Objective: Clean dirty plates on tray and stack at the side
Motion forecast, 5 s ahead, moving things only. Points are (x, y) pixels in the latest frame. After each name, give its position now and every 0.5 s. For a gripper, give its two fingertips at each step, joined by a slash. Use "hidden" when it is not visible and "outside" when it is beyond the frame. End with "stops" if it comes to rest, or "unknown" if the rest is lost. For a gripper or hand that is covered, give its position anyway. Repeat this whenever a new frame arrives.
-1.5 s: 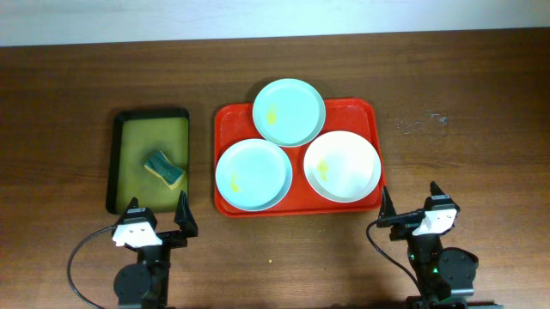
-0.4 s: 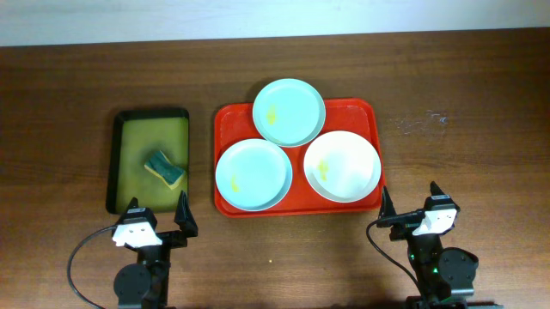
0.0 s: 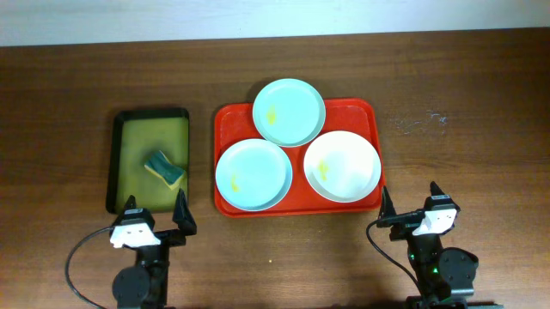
green and yellow sponge: (164, 169) (164, 169) (164, 169) (164, 169) (162, 176) (147, 149) (144, 137) (215, 150) (264, 172) (258, 166) (258, 166)
robot's left gripper: (134, 198)/(179, 191) (110, 155)/(167, 154) (111, 130)/(155, 111) (149, 175)/(179, 154) (158, 173)/(158, 173) (142, 141)/(142, 141) (121, 123)/(121, 123) (168, 125)/(168, 125) (264, 165)/(264, 165) (223, 155)/(240, 150) (141, 151)/(180, 123)
robot's right gripper: (385, 187)/(430, 182) (386, 186)/(431, 182) (386, 186)/(431, 182) (386, 186)/(431, 182) (386, 186)/(431, 182) (386, 186)/(431, 182) (386, 186)/(431, 182) (386, 186)/(431, 182) (386, 186)/(431, 182) (386, 186)/(431, 182) (400, 206)/(457, 180)

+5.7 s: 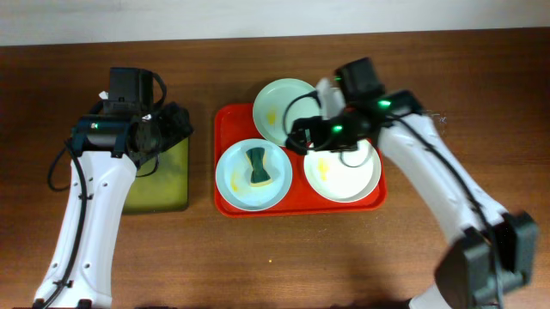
green and yellow sponge: (258, 166) (258, 166) (258, 166) (258, 166) (261, 168) (266, 169) (271, 169) (260, 169) (251, 173) stops
robot's left gripper: (142, 152)/(181, 125) (143, 153)/(181, 126) (153, 151)/(183, 130) (213, 164)/(225, 159) (243, 175)/(253, 172) (255, 166)/(266, 164) (257, 169)/(270, 165) (262, 170)/(262, 170) (246, 168)/(246, 168) (244, 169)/(257, 166) (240, 171)/(250, 168)
robot's right gripper: (287, 144)/(321, 143) (285, 155)/(297, 152) (286, 163)/(291, 162) stops

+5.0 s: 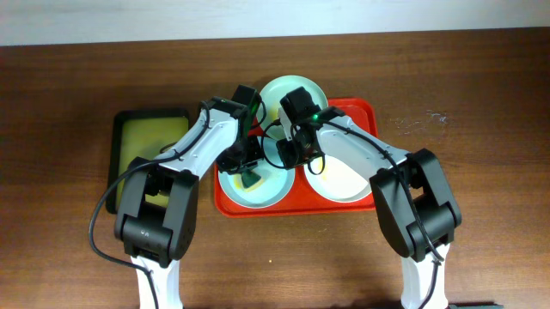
green and yellow sponge: (248, 176) (236, 180) (244, 180) (246, 176) (235, 170) (223, 165) (222, 169) (227, 180) (174, 158) (152, 155) (150, 156)
light blue plate: (257, 172) (255, 173) (255, 174) (255, 175) (255, 176) (254, 176) (254, 176) (253, 176) (264, 155) (273, 129) (274, 146)
robot's left gripper: (240, 171)/(250, 168) (244, 174)/(244, 174) (246, 166)/(246, 166) (225, 181)/(225, 181) (255, 173)/(255, 173) (227, 171)/(227, 171) (250, 173)/(250, 173) (220, 176)/(220, 176) (168, 141)/(168, 141) (139, 146)/(139, 146) (139, 147)/(139, 147)
robot's right gripper: (290, 160)/(290, 160) (289, 161)/(289, 161) (288, 162)/(288, 162) (287, 163)/(287, 163) (287, 163)/(287, 163) (287, 163)/(287, 163) (288, 162)/(288, 162) (288, 164)/(288, 164) (292, 135)/(292, 135) (278, 106)/(278, 106) (270, 121)/(270, 120)

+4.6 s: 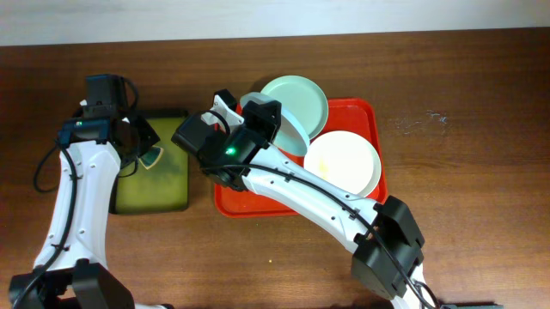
green and yellow sponge: (150, 155) (150, 156) (150, 157) (150, 157) (151, 157) (152, 156) (158, 155) (197, 153) (245, 156) (247, 160) (247, 154)
light blue plate: (275, 124) (274, 151) (336, 111) (403, 107) (417, 111) stops
pale green plate: (291, 109) (291, 109) (291, 109) (291, 109) (291, 109) (291, 109) (286, 116) (268, 138) (254, 156) stops
robot's left gripper: (139, 146)/(139, 146) (139, 147)/(139, 147) (140, 149)/(140, 149) (140, 149)/(140, 149) (142, 147)/(142, 147) (142, 148)/(142, 148) (142, 148)/(142, 148) (188, 132)/(188, 132) (243, 146)/(243, 146) (242, 153)/(242, 153) (240, 145)/(240, 145)
robot's right gripper: (277, 105)/(278, 104) (274, 115)/(274, 115) (361, 96)/(361, 96) (452, 115)/(452, 115) (420, 103)/(450, 119) (307, 103)/(339, 101) (315, 108)/(327, 106) (300, 142)/(300, 142) (288, 151)/(288, 151) stops

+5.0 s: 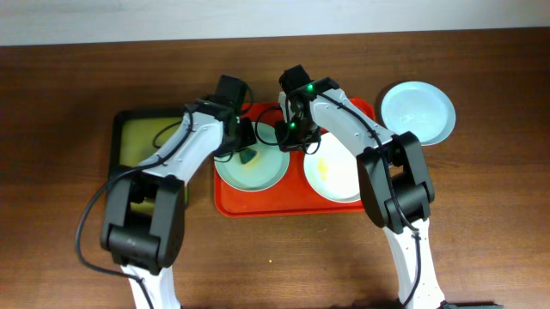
green and yellow sponge: (247, 154) (246, 160) (246, 165) (226, 158) (187, 149) (169, 150) stops
pale green plate: (252, 156) (252, 157) (253, 158) (252, 157) (251, 156) (268, 146) (295, 133) (291, 120) (273, 123) (278, 117) (355, 99)
robot's left gripper: (240, 145)/(240, 145) (222, 158)/(222, 158) (254, 149)/(254, 149) (225, 142)/(225, 142) (174, 134)/(174, 134) (162, 140)/(162, 140) stops
robot's right gripper: (286, 151)/(286, 151) (286, 151)/(287, 151) (286, 151)/(286, 151) (286, 151)/(286, 151) (285, 149)/(285, 149) (296, 142)/(296, 142) (319, 114)/(319, 114) (299, 97)/(299, 97) (280, 103)/(280, 103) (297, 91)/(297, 90) (406, 95)/(406, 95)

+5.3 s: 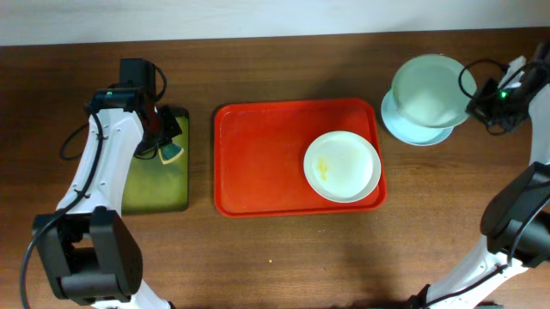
green and yellow sponge: (169, 150) (170, 150) (172, 150) (173, 149) (173, 149) (173, 149) (173, 149) (163, 153) (157, 157) (175, 153) (207, 140)
pale green plate: (434, 91) (422, 106) (417, 112) stops
white plate: (342, 167) (342, 167) (342, 167) (342, 167) (333, 163) (311, 153) (309, 153) (301, 154) (296, 154) (289, 156) (276, 162)
robot's left gripper: (163, 140)/(163, 140) (163, 140)/(163, 140) (166, 139)/(166, 139) (166, 139)/(166, 139) (166, 139)/(166, 139) (166, 139)/(166, 139) (166, 138)/(166, 138) (166, 131)/(166, 131) (152, 150)/(152, 150) (154, 141)/(154, 141) (215, 129)/(215, 129)
robot's right gripper: (468, 110)/(468, 110) (452, 111)/(460, 116) (424, 105)/(458, 123) (358, 163)/(380, 164) (363, 179)/(379, 184) (349, 156)/(365, 159) (336, 151)/(349, 152) (332, 153)/(332, 153) (331, 154)/(332, 154) (324, 151)/(324, 151) (309, 152)/(310, 152)

